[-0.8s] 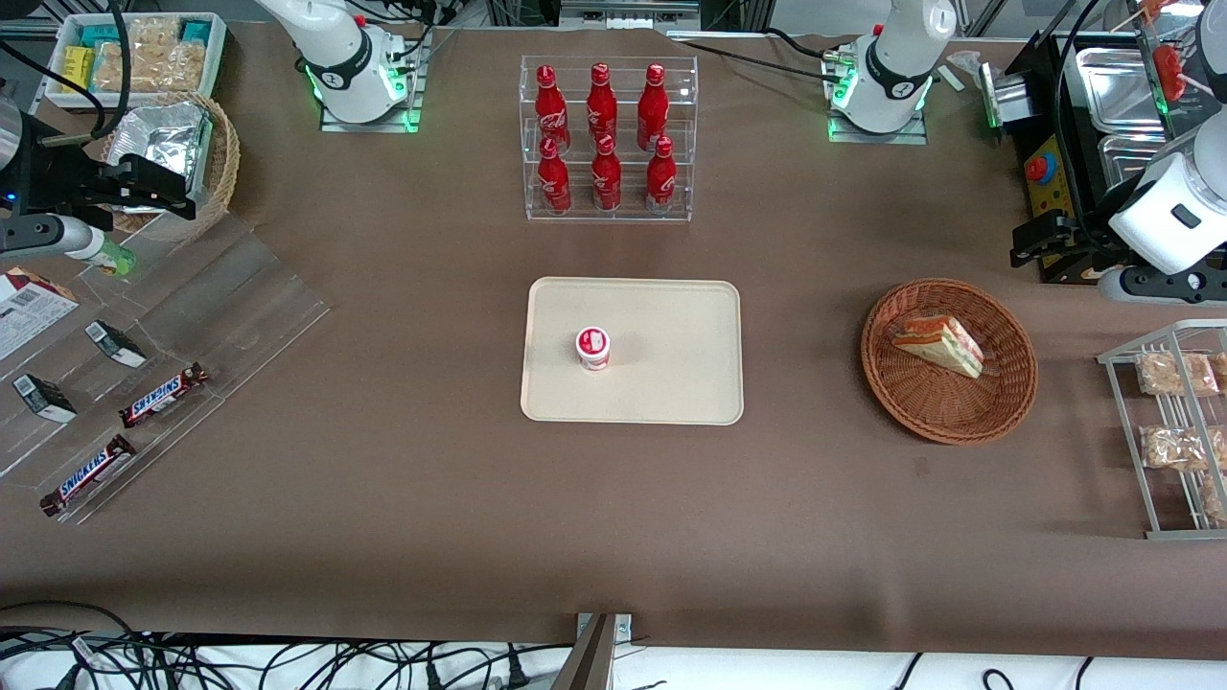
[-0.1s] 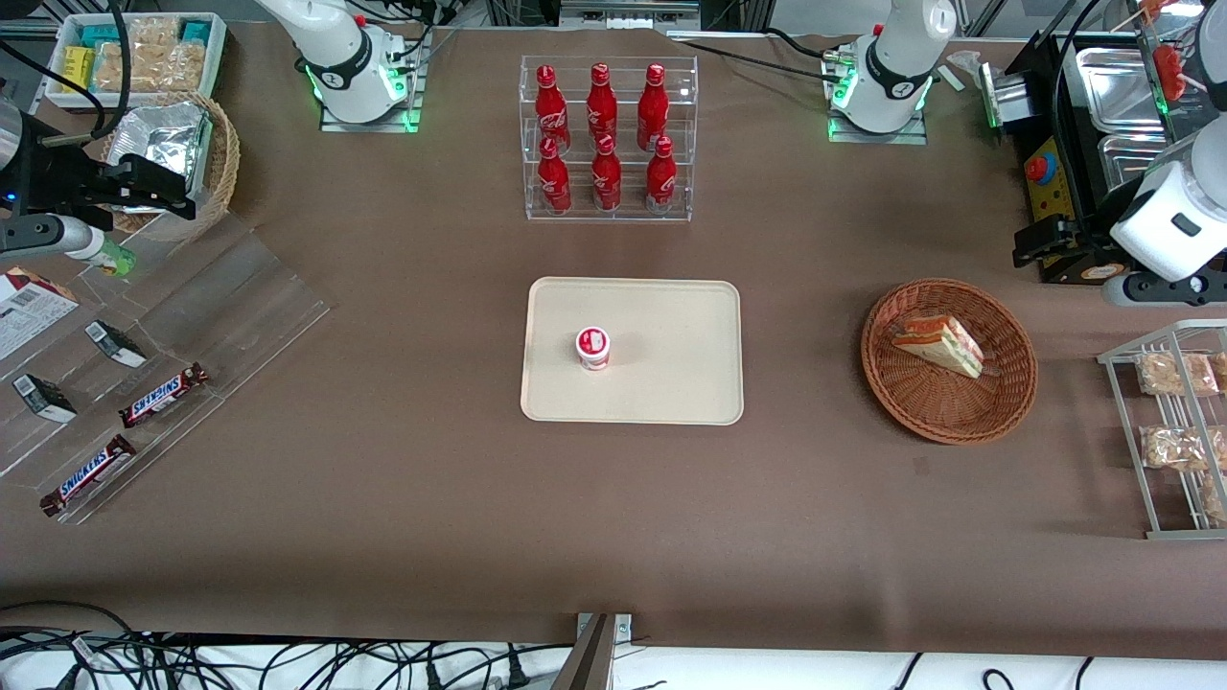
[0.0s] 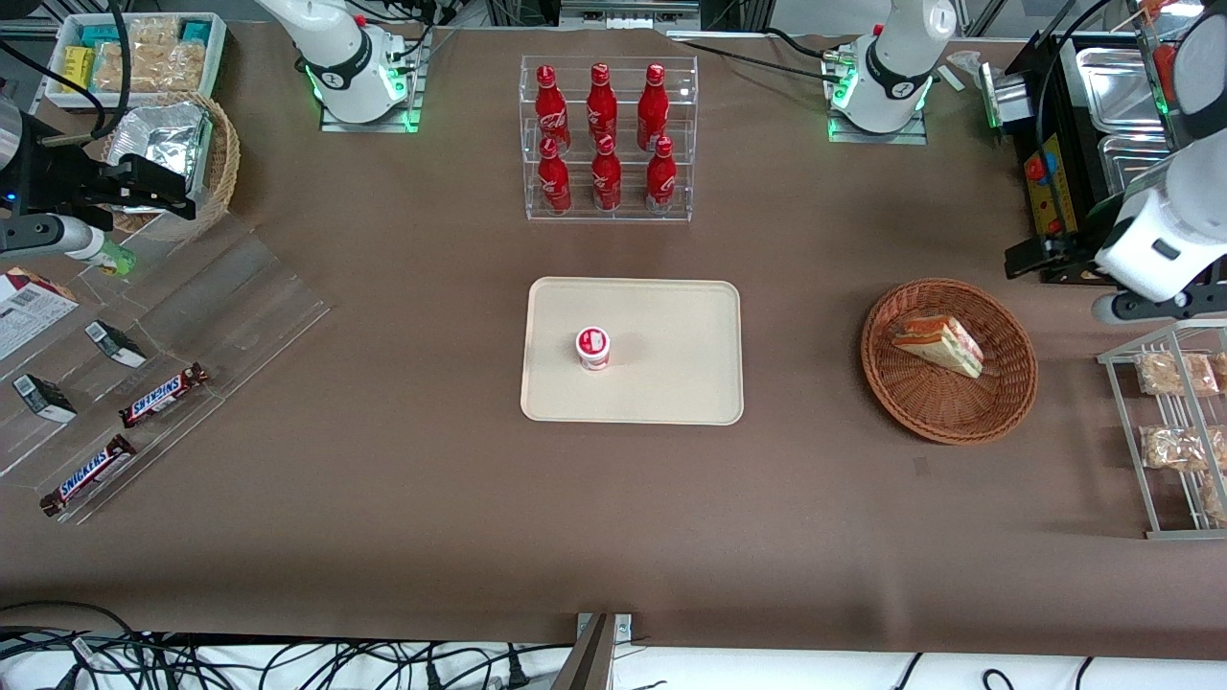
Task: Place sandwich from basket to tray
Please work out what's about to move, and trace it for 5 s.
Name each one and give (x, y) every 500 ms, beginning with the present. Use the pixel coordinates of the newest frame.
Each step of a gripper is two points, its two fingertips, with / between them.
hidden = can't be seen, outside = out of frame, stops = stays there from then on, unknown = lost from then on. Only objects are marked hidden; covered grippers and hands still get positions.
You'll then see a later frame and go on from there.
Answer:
wrapped triangular sandwich: (941, 345) (941, 345) (941, 345) (941, 345) (941, 345) (941, 345) (963, 340) (969, 329) (939, 324) (836, 330) (733, 335)
gripper: (1011, 270)/(1084, 263) (974, 323)/(1027, 292) (961, 349)/(994, 308) (944, 360)/(967, 318) (930, 367)/(949, 326) (932, 358)/(943, 339) (959, 341)/(965, 332) (984, 327)/(993, 319) (911, 311)/(924, 307) (773, 304)/(786, 305) (706, 317)/(718, 319)

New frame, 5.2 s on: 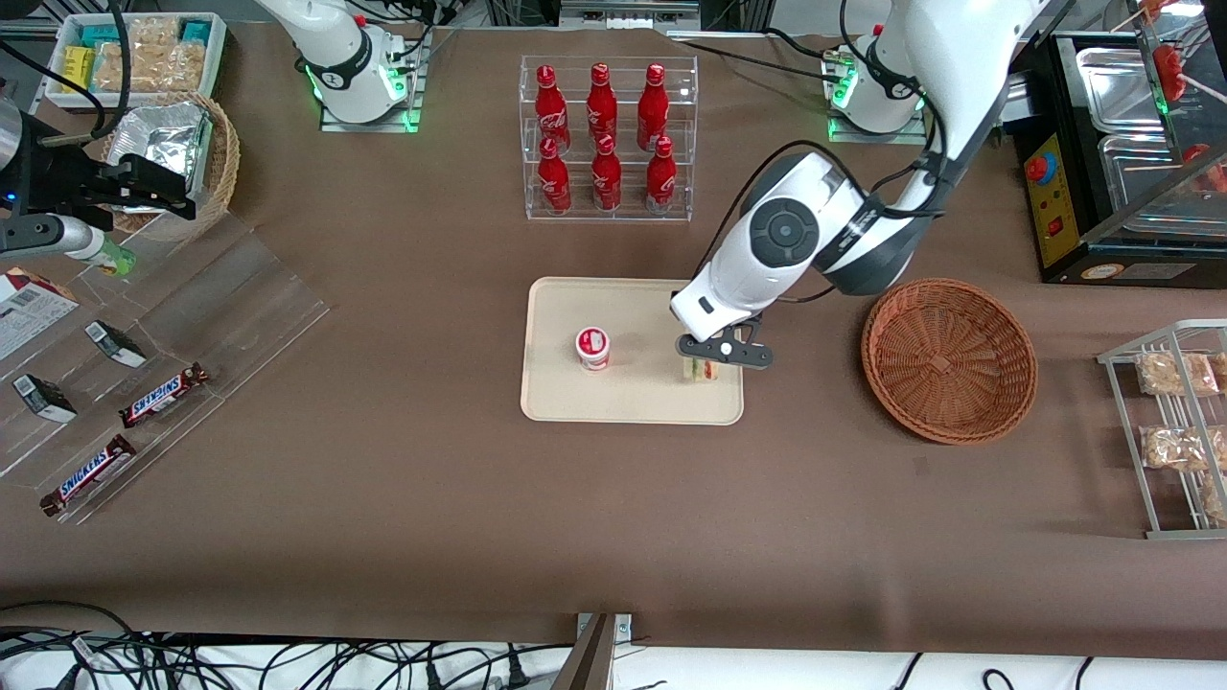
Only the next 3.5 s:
gripper: (696, 324)/(708, 326) (678, 340)/(688, 341) (671, 340)/(691, 341) (664, 352)/(717, 346) (770, 361)/(829, 335) (844, 333)/(904, 298) (954, 326)/(1021, 301) (1022, 281)/(1100, 279)

